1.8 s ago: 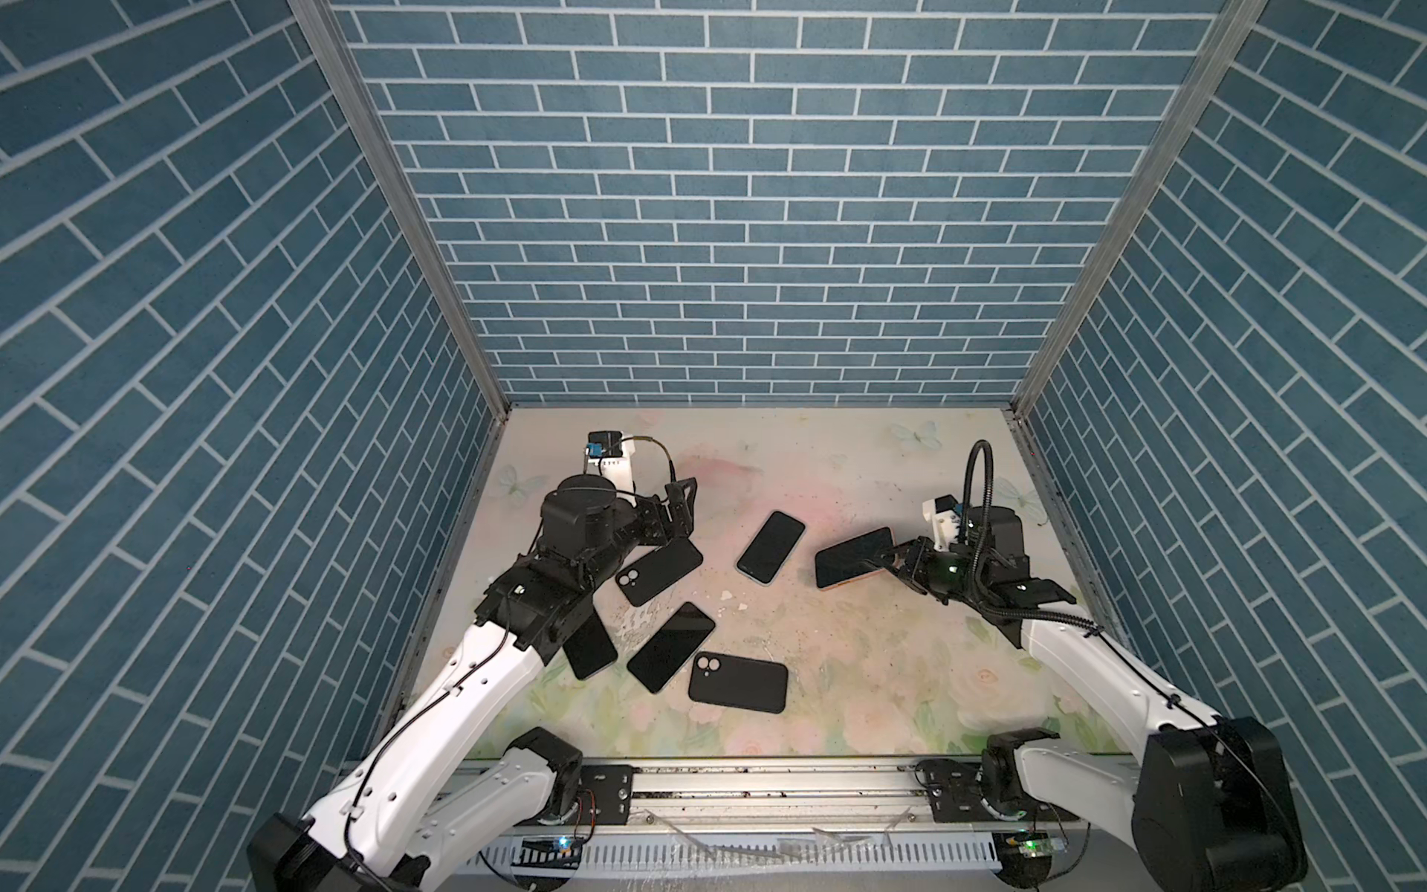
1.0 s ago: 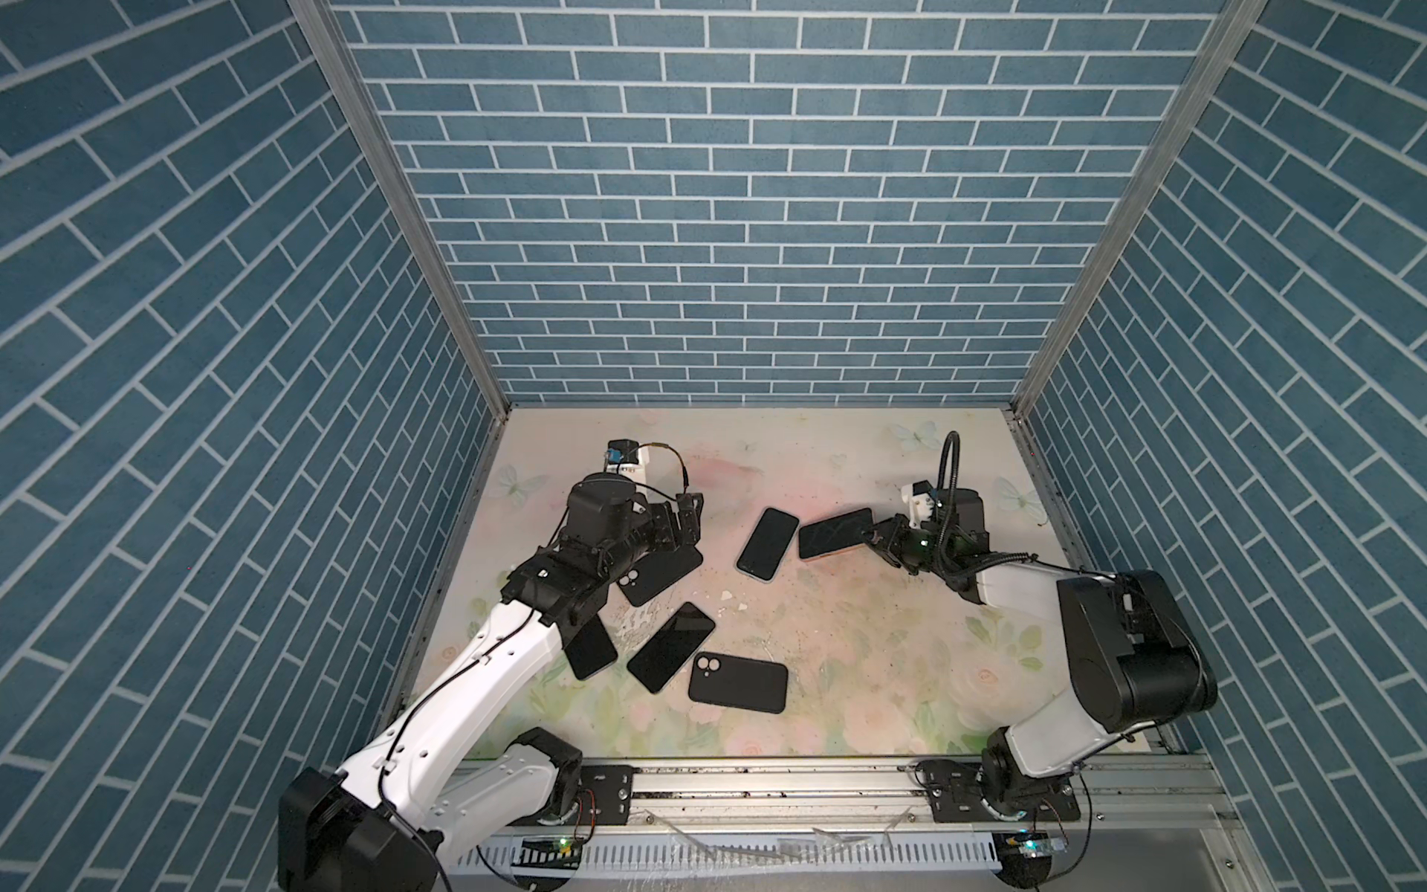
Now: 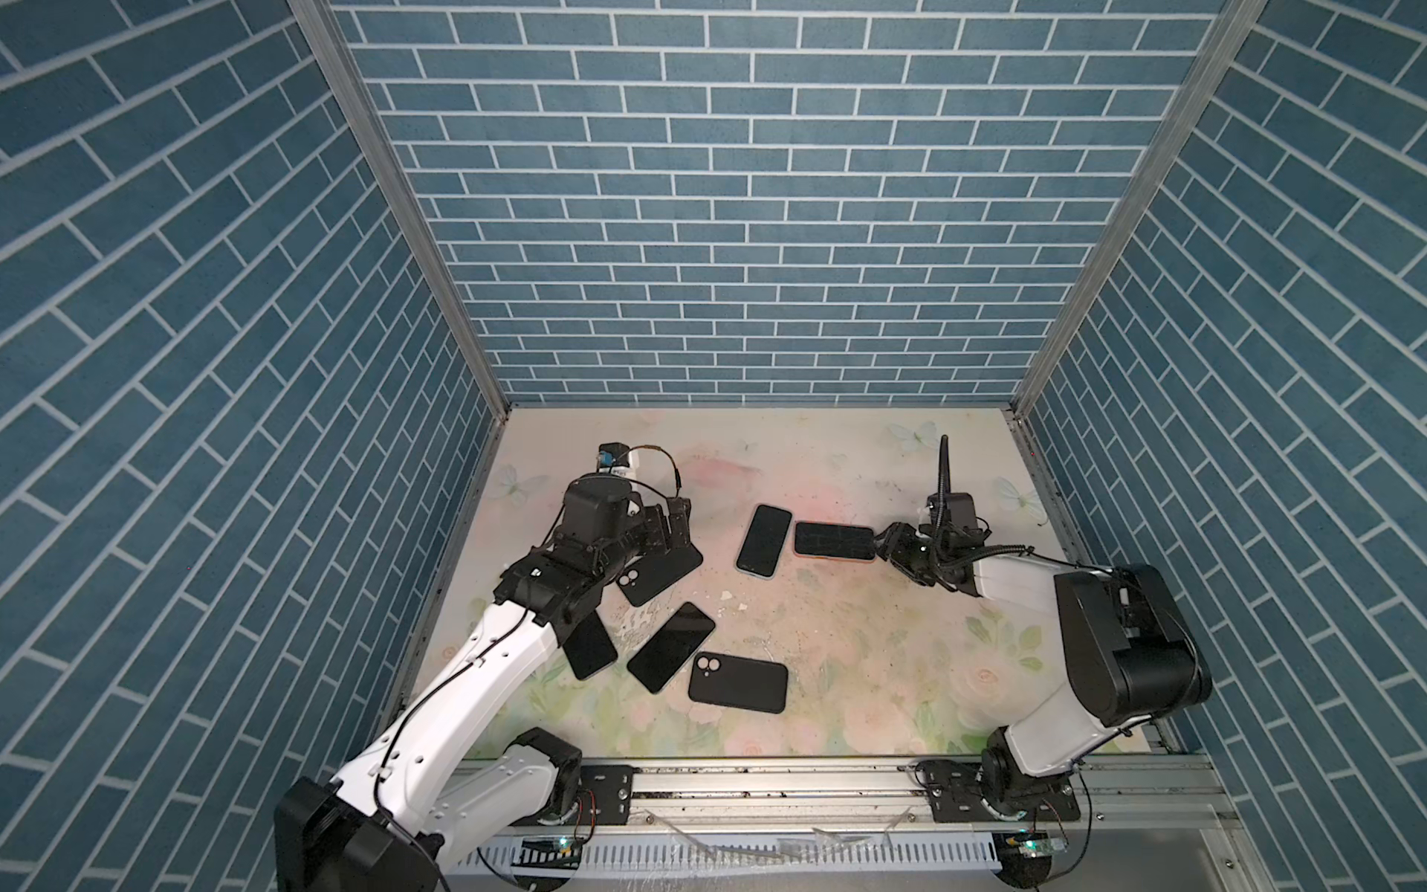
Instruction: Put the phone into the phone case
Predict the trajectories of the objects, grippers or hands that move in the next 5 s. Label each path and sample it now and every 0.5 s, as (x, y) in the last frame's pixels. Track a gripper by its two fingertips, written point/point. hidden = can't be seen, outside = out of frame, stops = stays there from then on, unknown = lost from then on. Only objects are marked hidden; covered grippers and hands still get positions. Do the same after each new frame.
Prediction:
robot's left gripper: (631, 507)/(688, 503) (615, 526)/(672, 516) (631, 587)/(684, 575) (616, 685)/(672, 655) (622, 726)/(673, 686) (623, 741)/(671, 695) (633, 730)/(677, 683) (630, 696)/(672, 656) (638, 673)/(677, 637) stops
robot's right gripper: (873, 543)/(894, 558) (908, 527)/(940, 545) (859, 535)/(889, 539) (766, 574)/(790, 569) (736, 601)/(758, 596) (720, 610)/(742, 605) (702, 617)/(722, 613) (695, 618)/(711, 616) (695, 623)/(707, 622) (694, 616)/(699, 616) (692, 613)/(696, 613)

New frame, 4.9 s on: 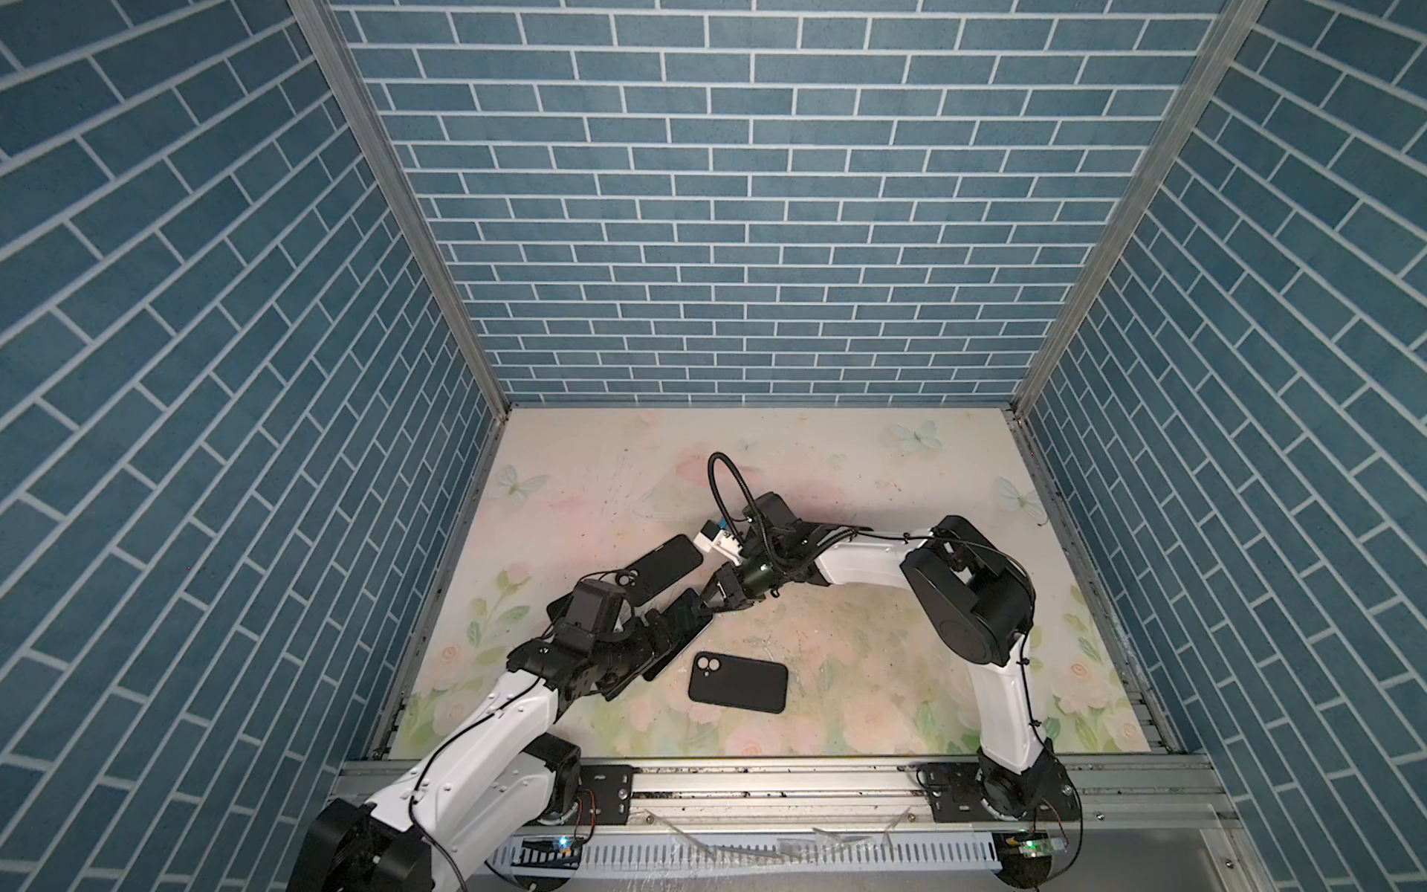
black phone: (671, 636) (708, 587) (744, 538) (809, 526) (818, 535) (821, 537) (822, 541) (830, 555) (842, 578) (852, 595) (852, 595)
robot's left gripper: (638, 669)/(678, 636) (633, 667)/(676, 634) (629, 660)/(673, 630) (669, 687)/(711, 676) (680, 678)/(703, 674) (697, 679)/(699, 679) (698, 674)/(700, 674) (683, 664)/(717, 651) (720, 619)/(746, 637) (728, 620)/(745, 639) (740, 632)/(746, 639)
robot's right gripper: (692, 613)/(696, 612) (699, 604)/(701, 604) (760, 526)/(763, 527) (835, 517)/(838, 517) (846, 520)/(849, 520) (848, 519)/(851, 520) (849, 520)/(851, 520) (861, 522)/(864, 523) (876, 556)/(878, 557) (879, 571)/(882, 572) (879, 571)/(882, 572)

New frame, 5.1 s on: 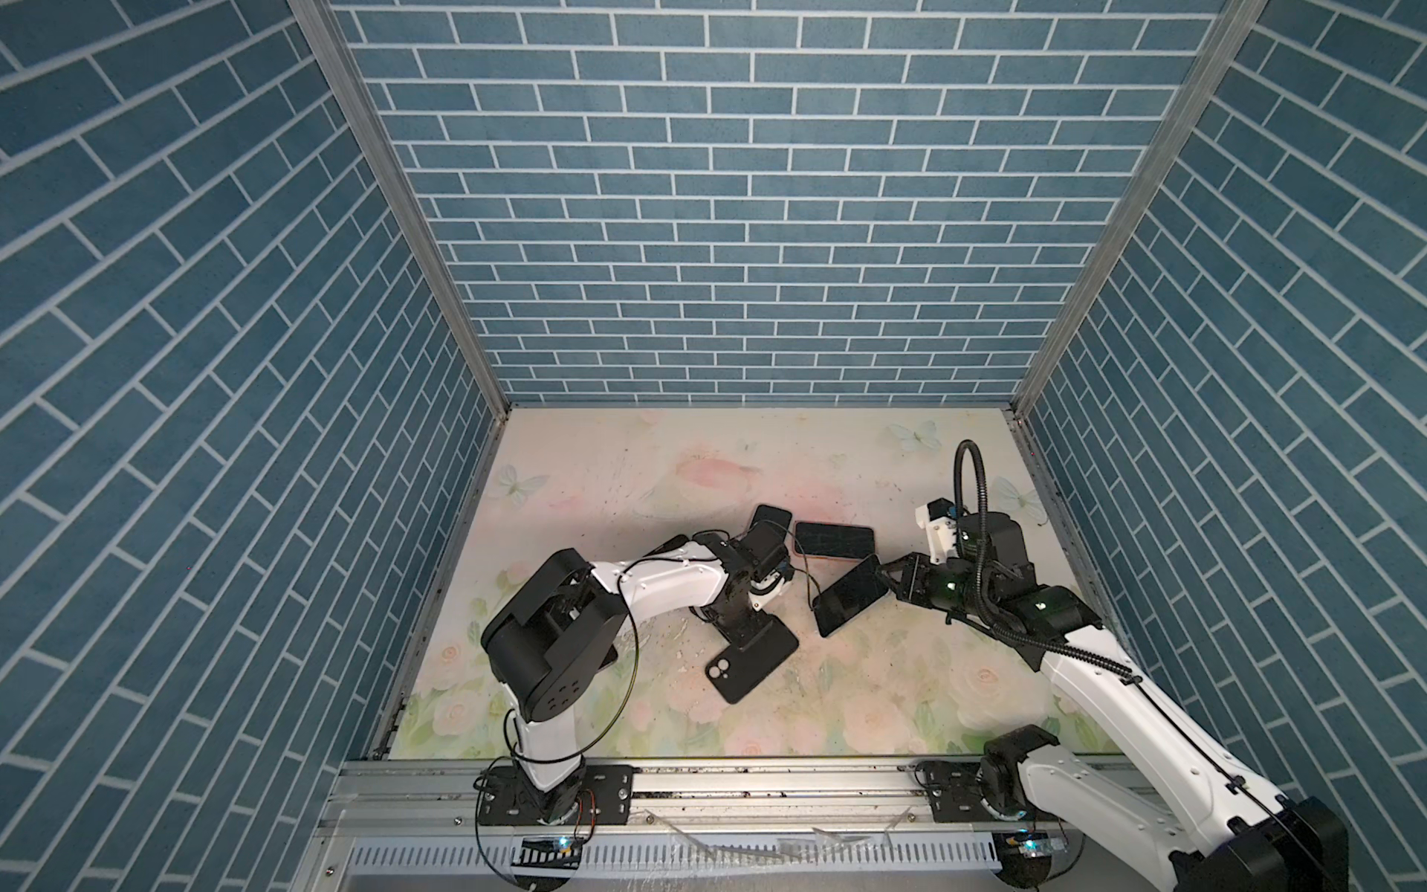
black phone: (852, 595) (854, 590) (856, 586) (858, 585) (858, 584) (858, 581) (857, 576) (858, 578) (856, 573) (841, 564) (795, 583)
black phone case: (751, 658) (745, 647) (740, 639) (736, 647) (734, 650) (734, 649) (735, 644) (740, 633) (756, 613) stops
robot's left gripper: (743, 635)/(745, 637) (722, 631)/(724, 631) (714, 651)/(715, 650) (704, 662)/(726, 633) (677, 614)/(708, 628) (687, 618)/(710, 630) (698, 618)/(705, 621) (699, 615)/(700, 615) (712, 608)/(714, 608) (703, 585)/(737, 582) (682, 596)/(728, 573)
robot's right gripper: (879, 571)/(882, 572) (880, 569)/(883, 570) (885, 563)/(888, 563) (888, 561)/(890, 562) (888, 561)/(890, 562) (887, 553)/(889, 554) (886, 553)/(888, 554) (887, 554)/(889, 555) (885, 551)/(888, 552) (872, 542)/(873, 543) (817, 564)/(819, 564)

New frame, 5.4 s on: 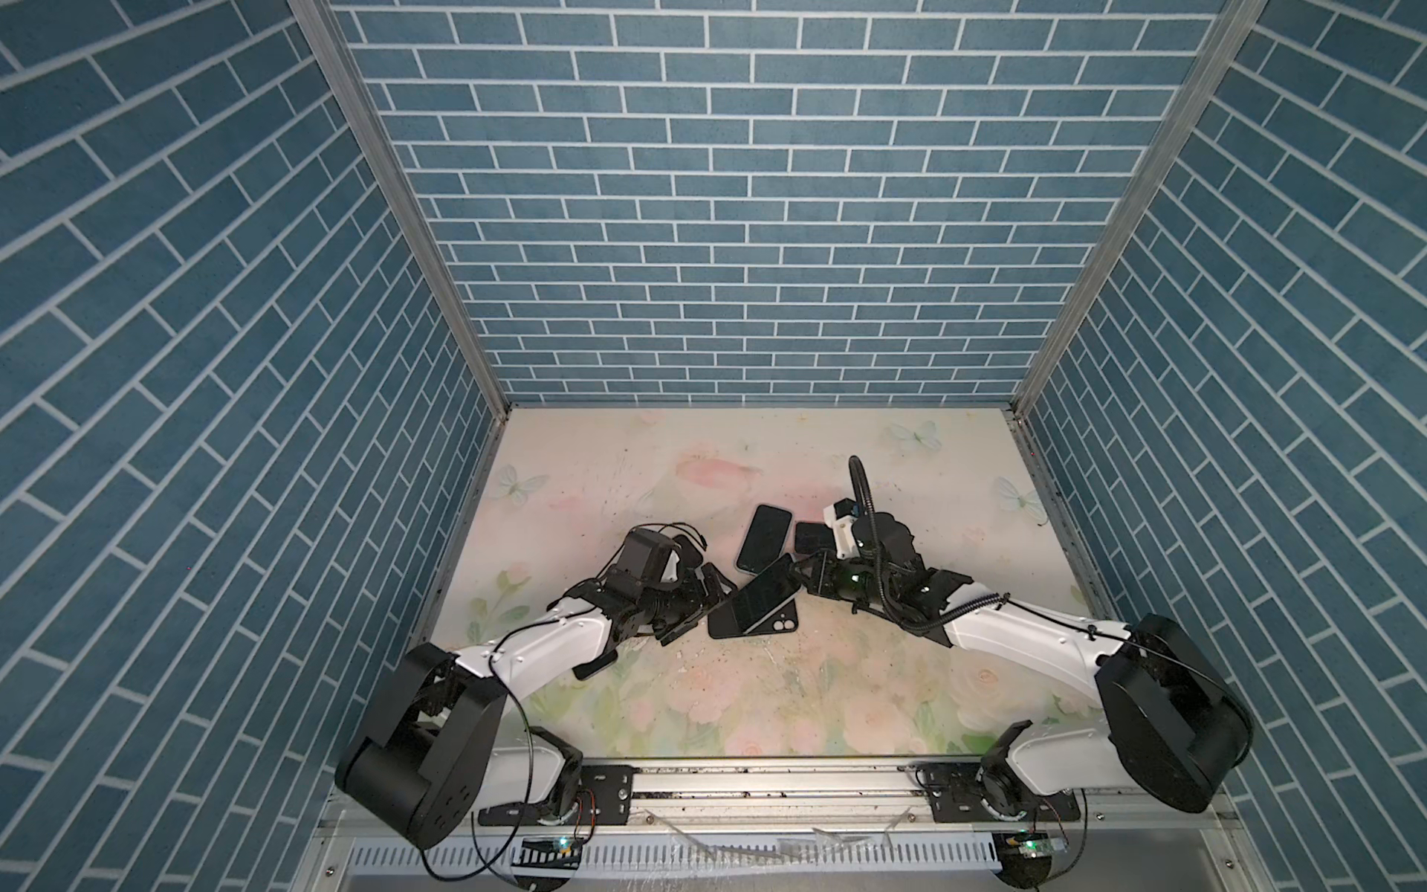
black phone: (765, 595) (758, 595) (753, 594) (749, 594) (750, 603) (754, 620) (772, 630) (797, 635) (814, 636) stops
black phone case: (754, 613) (751, 611) (751, 606) (750, 602) (751, 609) (755, 623) (772, 633) (797, 637) (814, 638) stops
robot's left gripper: (698, 619)/(736, 590) (705, 618)/(741, 588) (709, 616)/(744, 587) (711, 606)/(748, 581) (706, 596)/(745, 573) (708, 603)/(748, 582) (705, 631)/(747, 611) (706, 633)/(746, 613) (713, 634)/(752, 616) (725, 631)/(765, 615) (755, 627)/(792, 614)
robot's right gripper: (791, 569)/(793, 569) (788, 573)/(790, 574) (783, 589)/(785, 590) (782, 589)/(784, 590) (778, 583)/(781, 584) (779, 624)/(791, 626) (792, 634)/(825, 637) (801, 621)/(840, 623) (817, 631)/(862, 630) (827, 645)/(874, 640) (852, 628)/(894, 636)

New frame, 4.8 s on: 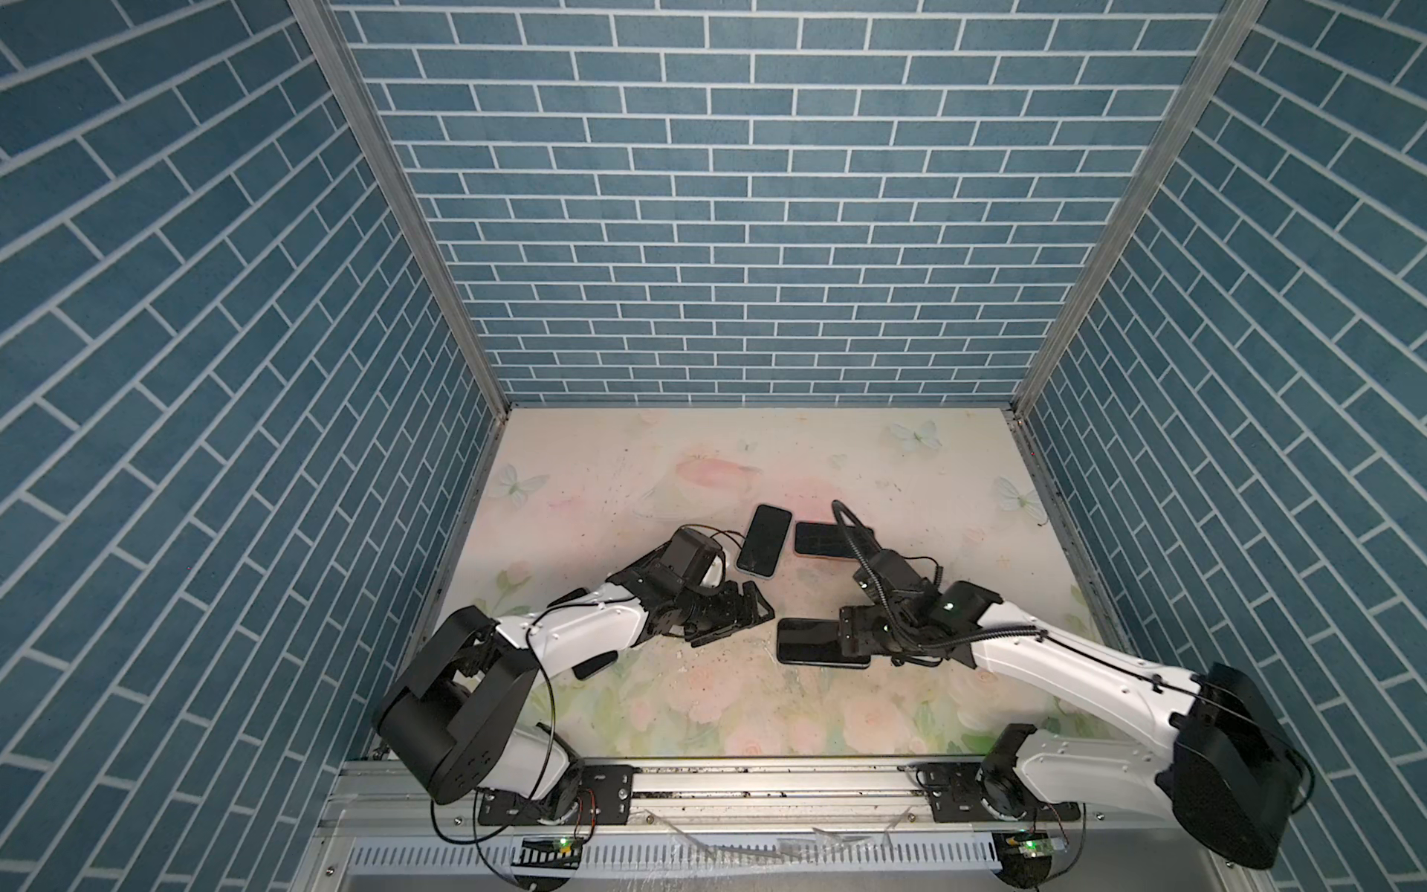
black phone: (823, 642) (823, 642) (823, 636) (822, 630) (821, 627) (821, 625) (820, 618) (818, 610) (817, 596) stops
black phone case: (823, 644) (823, 644) (823, 638) (822, 632) (821, 629) (821, 627) (820, 620) (818, 610) (817, 596) stops
robot's left gripper: (733, 630)/(773, 615) (771, 638)/(805, 624) (778, 639)/(809, 624) (779, 644)/(809, 629) (779, 645)/(808, 630) (779, 644)/(808, 630) (778, 644)/(807, 630) (763, 637)/(796, 620) (768, 603)/(798, 591) (793, 580)/(804, 576) (805, 566)/(811, 564)
robot's right gripper: (840, 634)/(887, 635) (843, 633)/(879, 644) (834, 633)/(862, 645) (839, 614)/(854, 621) (844, 614)/(848, 616) (845, 618)/(854, 624) (842, 598)/(848, 601) (846, 587)/(849, 588) (847, 568)/(849, 570) (839, 563)/(840, 565) (834, 562)/(835, 564)

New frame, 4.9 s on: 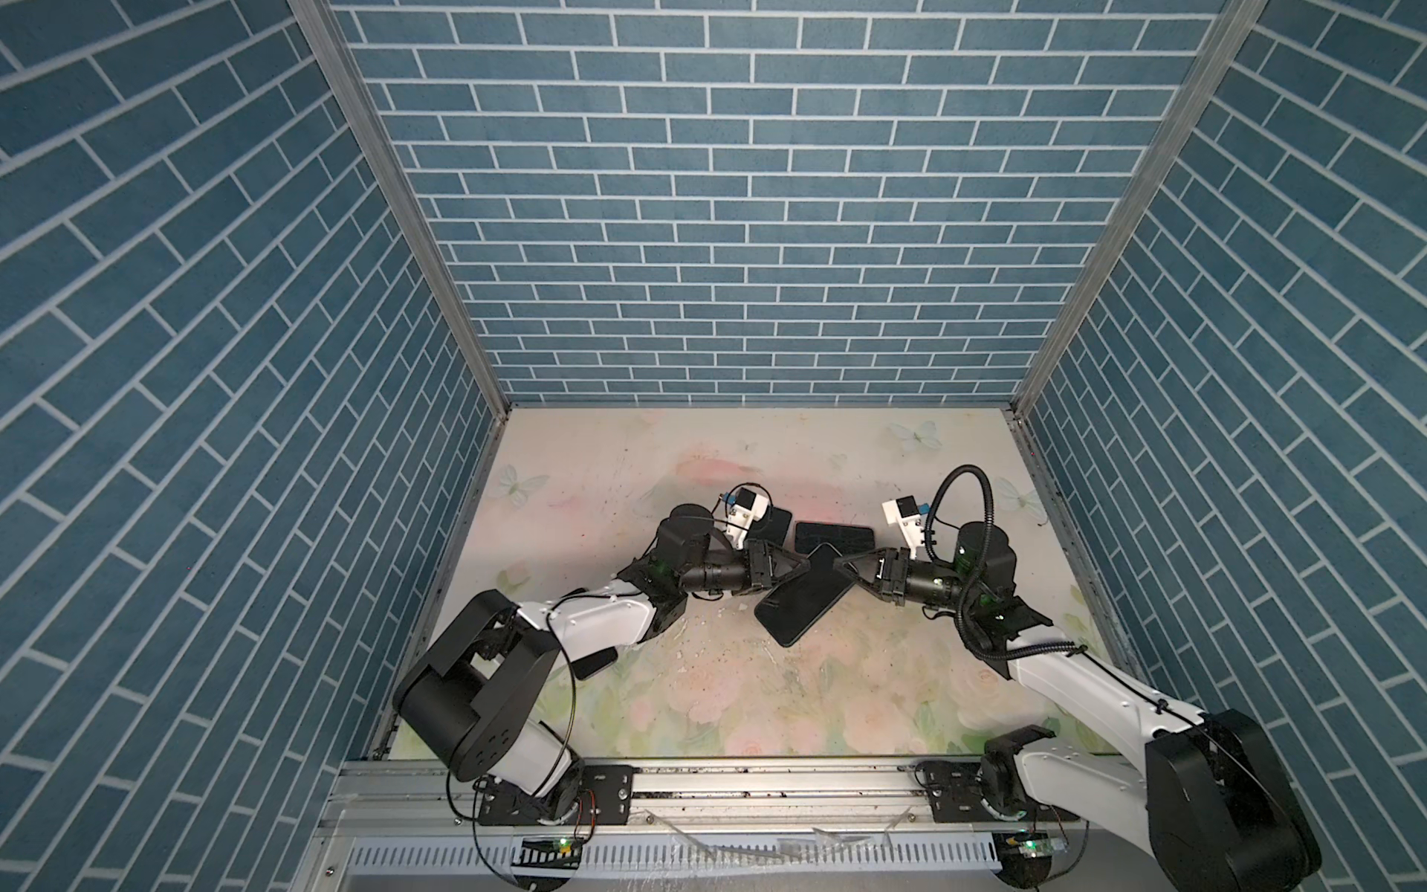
black phone: (805, 595) (810, 594) (822, 591) (832, 589) (837, 587) (837, 583) (831, 578) (806, 572) (781, 610) (765, 627) (763, 629)
black phone case: (805, 595) (810, 594) (822, 591) (832, 589) (837, 587) (837, 583) (831, 578) (806, 572) (781, 610) (765, 627) (763, 631)
robot's left gripper: (803, 568)/(810, 565) (808, 564)/(812, 562) (814, 561)/(816, 560) (818, 563)/(820, 561) (817, 565)/(819, 563) (821, 558)/(825, 555) (821, 550)/(823, 548) (794, 541)/(796, 540) (769, 590)/(773, 587) (743, 614)/(747, 610) (734, 618)/(745, 605)
robot's right gripper: (834, 563)/(835, 564) (835, 559)/(836, 561) (826, 543)/(828, 547) (821, 534)/(822, 539) (819, 523)/(819, 524) (811, 523)/(811, 524) (812, 518)/(812, 522) (830, 534)/(839, 539) (845, 556)/(861, 563) stops

